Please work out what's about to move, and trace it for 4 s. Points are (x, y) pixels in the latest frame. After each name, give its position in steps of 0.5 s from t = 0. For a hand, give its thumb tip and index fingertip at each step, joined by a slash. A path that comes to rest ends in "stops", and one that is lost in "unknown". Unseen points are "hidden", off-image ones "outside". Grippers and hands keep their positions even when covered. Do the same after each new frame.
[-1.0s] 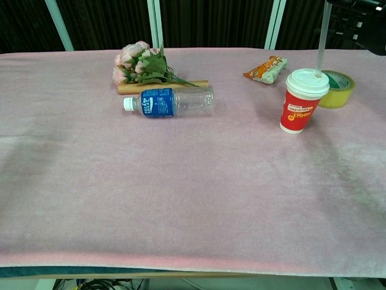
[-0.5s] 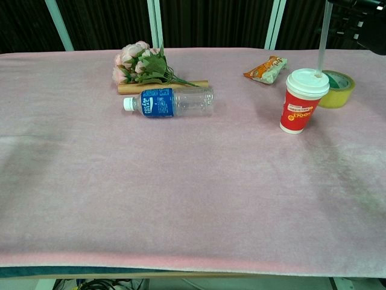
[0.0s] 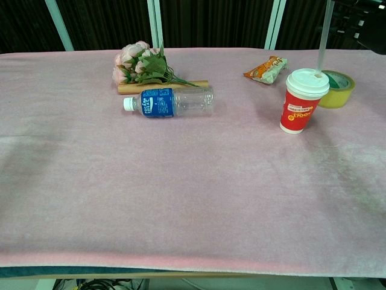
translucent plastic straw: (325, 31) (327, 32) (329, 33) (332, 34) (329, 37) (316, 65) (312, 76) (315, 82) (315, 82)
black five-fingered robot hand: (335, 0)/(332, 0) (337, 0)/(333, 1) (339, 1)/(335, 4) (341, 9)/(337, 12) (335, 25)/(331, 29) (322, 34)/(327, 43) (326, 28)/(323, 44) outside outside

